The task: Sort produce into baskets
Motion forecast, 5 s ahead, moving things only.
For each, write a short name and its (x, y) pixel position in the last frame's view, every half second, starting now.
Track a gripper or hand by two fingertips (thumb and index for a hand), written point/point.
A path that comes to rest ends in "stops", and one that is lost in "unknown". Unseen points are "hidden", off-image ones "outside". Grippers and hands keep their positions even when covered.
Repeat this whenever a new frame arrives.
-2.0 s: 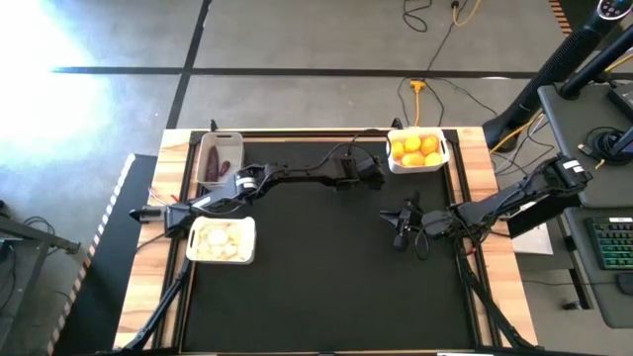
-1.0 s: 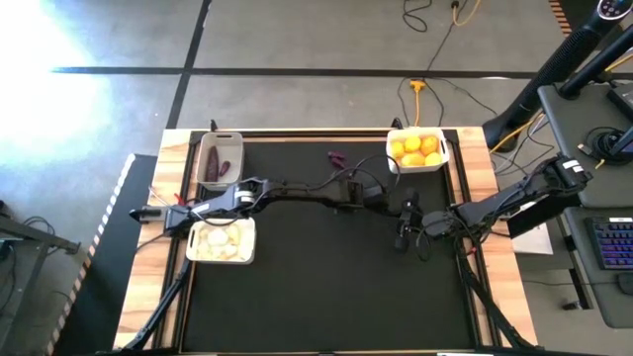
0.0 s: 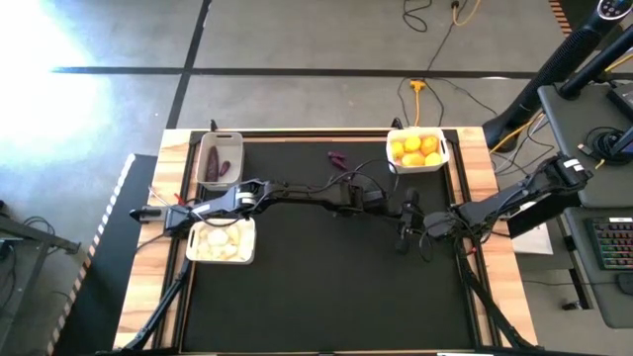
small purple eggplant: hidden hidden hidden hidden hidden (299, 148) hidden hidden hidden (224, 177) hidden
left gripper: (341, 202)/(343, 182) (338, 203)/(341, 183) (337, 202)/(339, 184) (337, 195)/(339, 186) (329, 175)/(334, 170) (295, 150)/(303, 147) (225, 155)/(229, 151) (221, 171)/(226, 166) (228, 162)/(237, 154) (248, 159)/(258, 148) (286, 163)/(294, 151)
right gripper: (389, 218)/(389, 211) (395, 204)/(396, 201) (394, 204)/(395, 201) (395, 205)/(396, 202) (394, 205)/(395, 202) stops

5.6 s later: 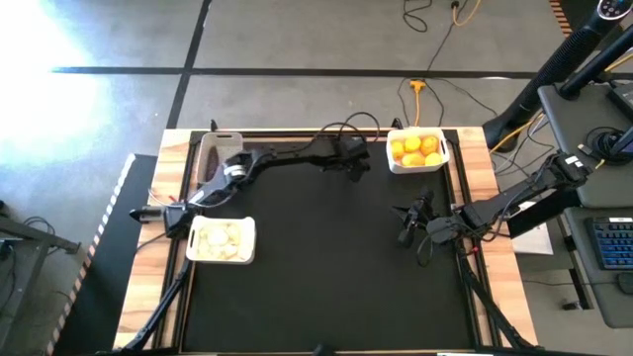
left gripper: (331, 168)/(338, 154) (332, 169)/(340, 156) (332, 170)/(342, 158) (335, 167)/(341, 161) (335, 166)/(341, 160) (330, 191)/(335, 186) (327, 205)/(333, 201) (322, 194)/(329, 192) (317, 183)/(325, 183) (311, 176)/(319, 176) (304, 170)/(312, 170)

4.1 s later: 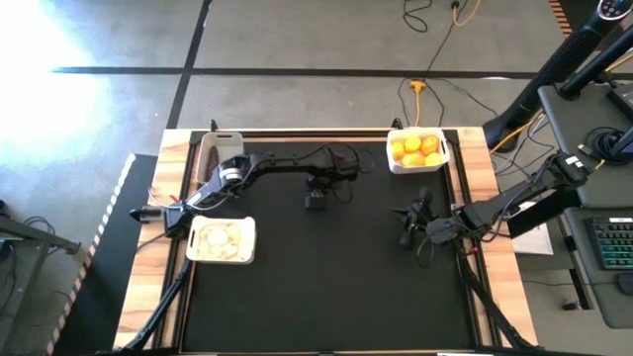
left gripper: (316, 181)/(324, 181) (310, 175)/(318, 175) (303, 168)/(311, 168) (291, 164)/(299, 164) (255, 169)/(263, 170) (220, 173)/(228, 175) (218, 171)/(230, 174) (217, 169)/(233, 172) (253, 139)/(271, 144) (276, 146)/(297, 146) (294, 148)/(314, 149)

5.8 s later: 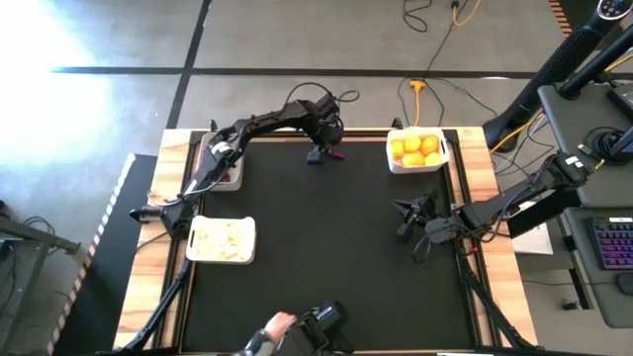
small purple eggplant: (336, 155) (336, 155) (336, 155) (328, 159) (294, 166) (260, 172) hidden hidden hidden hidden hidden
left gripper: (320, 150)/(339, 153) (324, 151)/(337, 156) (330, 151)/(334, 158) (324, 155)/(326, 162) (291, 162)/(292, 169) (257, 168)/(257, 175) (234, 172)/(235, 179) (219, 174)/(221, 182) (218, 173)/(221, 184) (225, 169)/(221, 184) (252, 178)/(249, 193)
right gripper: (392, 203)/(394, 200) (391, 203)/(393, 200) (394, 203)/(396, 199) (397, 187)/(400, 183) (393, 192)/(396, 189) (389, 198)/(392, 195) (365, 201)/(368, 198) (343, 206)/(346, 202) (321, 211)/(324, 207) (319, 209)/(321, 206) (321, 222)/(321, 217)
human hand: (290, 327)/(296, 317) (292, 322)/(297, 314) (289, 317)/(294, 310) (276, 328)/(280, 319) outside outside outside outside outside outside outside

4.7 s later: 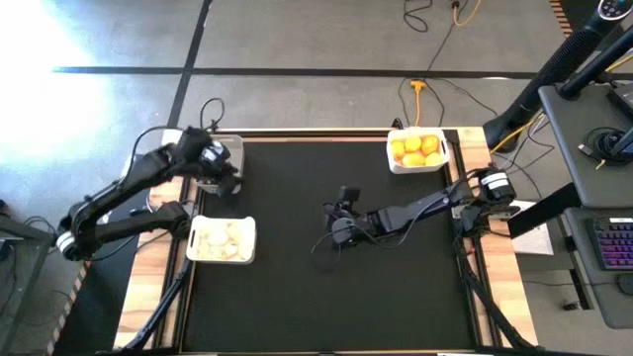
left gripper: (230, 166)/(221, 184) (266, 186)/(268, 200) (271, 196)/(271, 213) (270, 198)/(269, 216) (266, 201)/(265, 219) (257, 207)/(257, 225) (255, 199)/(255, 217) (255, 195)/(255, 213) stops
right gripper: (322, 207)/(324, 204) (320, 231)/(319, 225) (356, 217)/(356, 212) (390, 217)/(390, 212) (397, 220)/(397, 215) stops

